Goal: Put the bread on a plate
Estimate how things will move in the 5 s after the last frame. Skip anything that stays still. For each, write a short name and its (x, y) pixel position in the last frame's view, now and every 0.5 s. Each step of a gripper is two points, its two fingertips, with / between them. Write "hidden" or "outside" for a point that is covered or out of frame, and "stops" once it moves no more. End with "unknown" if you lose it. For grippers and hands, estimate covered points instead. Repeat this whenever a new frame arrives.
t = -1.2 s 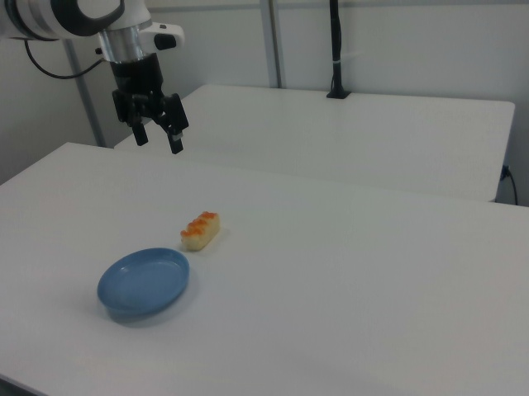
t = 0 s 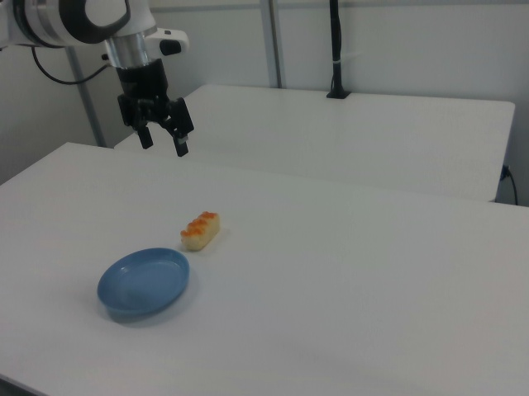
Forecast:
bread with orange topping: (201, 231) (201, 231) (201, 231) (201, 231) (201, 231) (197, 228) (187, 219) (172, 225) (142, 265) (137, 276) (142, 276)
gripper: (183, 154)/(151, 148) (199, 166)/(168, 159) (213, 185)/(183, 180) (218, 210)/(189, 204) (216, 227)/(189, 221) (212, 238)/(197, 234) (207, 218)/(197, 215) (184, 228)/(173, 225) (150, 273)/(137, 271) (146, 282)/(134, 279) (158, 282)/(144, 277)

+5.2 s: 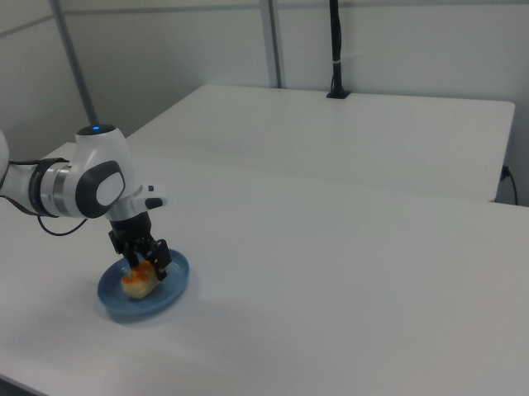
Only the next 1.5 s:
gripper: (163, 278)/(140, 270) (165, 235)/(136, 227) (156, 171)/(126, 165) (158, 154)/(127, 148)

